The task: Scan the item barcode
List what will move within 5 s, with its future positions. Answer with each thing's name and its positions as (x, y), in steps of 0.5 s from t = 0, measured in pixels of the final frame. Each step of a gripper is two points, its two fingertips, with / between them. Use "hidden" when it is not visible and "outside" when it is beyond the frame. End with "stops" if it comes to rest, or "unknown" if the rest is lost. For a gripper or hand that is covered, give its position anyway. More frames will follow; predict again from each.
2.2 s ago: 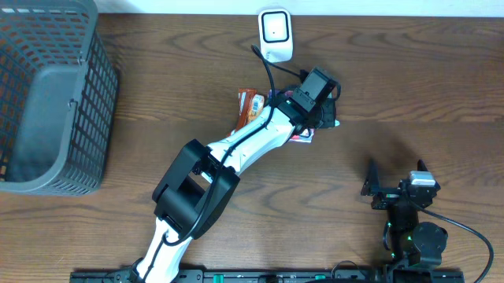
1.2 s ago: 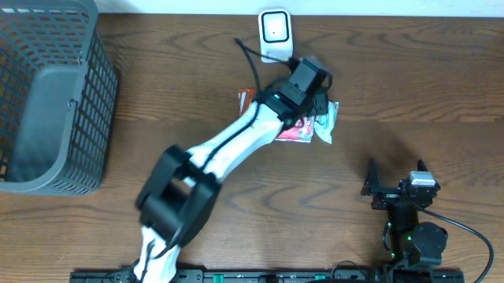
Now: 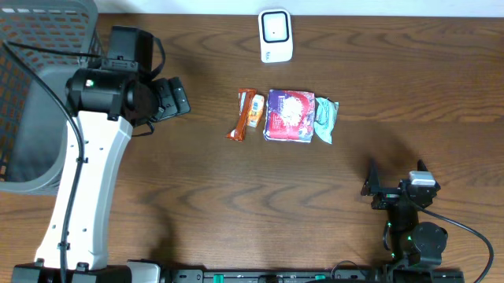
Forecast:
right gripper: (372, 160)/(421, 160) (372, 160)/(421, 160) (372, 160)/(421, 160) (372, 160)/(421, 160) (369, 162)/(413, 159) (355, 164)/(380, 146) (362, 144)/(360, 120) (346, 131)/(342, 111) (325, 119)/(325, 106) (323, 121)/(324, 112) (325, 126)/(326, 120)

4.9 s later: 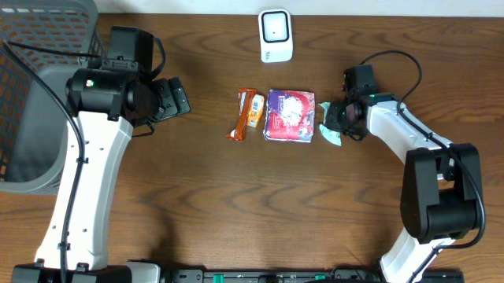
light teal packet: (331, 124) (322, 124) (322, 111) (292, 128) (285, 140) (300, 145) (333, 145) (355, 146) stops
right gripper: (326, 125)/(327, 119) (323, 124)/(324, 120) (324, 111)/(323, 107) (294, 129)/(293, 125) (287, 140)/(285, 136) (300, 144)/(299, 140) (328, 144)/(329, 140) (345, 139)/(350, 136) (338, 132)/(352, 131) (334, 147)/(352, 145) (325, 153)/(342, 149)

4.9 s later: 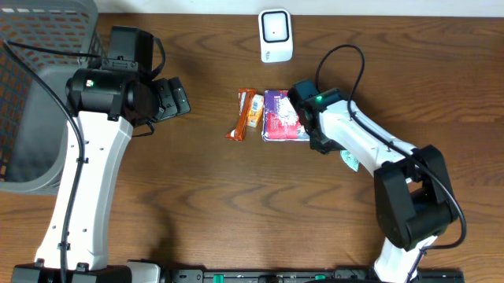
light teal packet: (355, 149) hidden hidden (337, 112) (337, 116) (349, 124) (359, 132) (364, 140) (363, 139) (351, 105) (324, 55)
right gripper: (324, 152)/(342, 148) (326, 160)/(344, 156) (332, 141)/(344, 138) (336, 115)/(337, 112) (338, 120)/(337, 116) (355, 117)/(353, 113) (365, 122)/(362, 117) (365, 138)/(361, 134) (363, 135)/(359, 131) (350, 106)/(347, 102) (321, 63)/(321, 58)

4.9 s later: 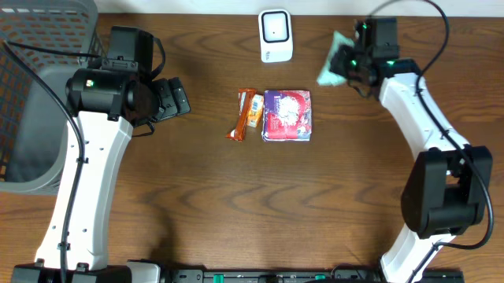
light teal packet: (336, 60) (277, 35) (272, 30) (340, 38) (450, 87) (478, 98) (483, 98) stops
pink and purple square pack: (287, 116) (287, 116) (287, 116) (287, 116) (287, 116) (287, 116) (287, 116) (288, 116) (289, 110) (287, 92) (317, 92)
right gripper: (333, 68)/(333, 63) (275, 42)/(274, 36) (269, 37)/(269, 31) (344, 40)/(344, 35) (453, 89)/(450, 82) (423, 93)/(408, 78) (351, 100)/(334, 85) (302, 120)/(297, 114) (304, 115)/(301, 111) (303, 95)/(300, 90) (320, 101)/(317, 95)

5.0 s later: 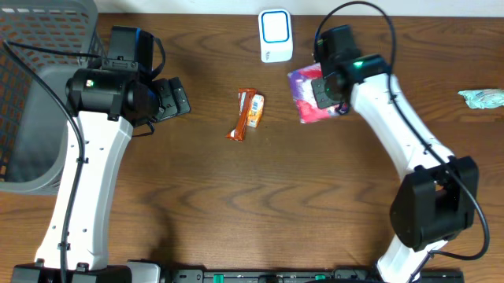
pink and purple square pack: (317, 92) (327, 102) (304, 109) (296, 115) (293, 120) (293, 120) (293, 120) (294, 120) (302, 120) (304, 102) (303, 103)
right gripper: (320, 101)/(317, 95) (321, 112)/(317, 107) (291, 130)/(282, 126) (298, 123)/(290, 117) (314, 110)/(310, 101) (296, 128)/(288, 119) (278, 145)/(267, 136) (264, 159)/(252, 149) (270, 156)/(261, 147) (292, 118)/(288, 112) (305, 108)/(302, 103)

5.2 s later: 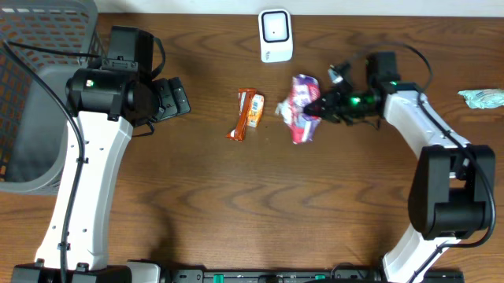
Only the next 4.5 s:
pink and purple square pack: (302, 108) (316, 112) (330, 115) (341, 118) (341, 118) (338, 118) (324, 117) (318, 117) (313, 107) (308, 93)
right gripper: (306, 113)/(303, 108) (321, 115)/(317, 109) (336, 117)/(331, 110) (348, 118)/(342, 111) (345, 121)/(339, 113) (342, 123)/(337, 116) (335, 124)/(333, 119) (325, 123)/(322, 116) (321, 114)/(318, 110) (319, 101)/(317, 97)

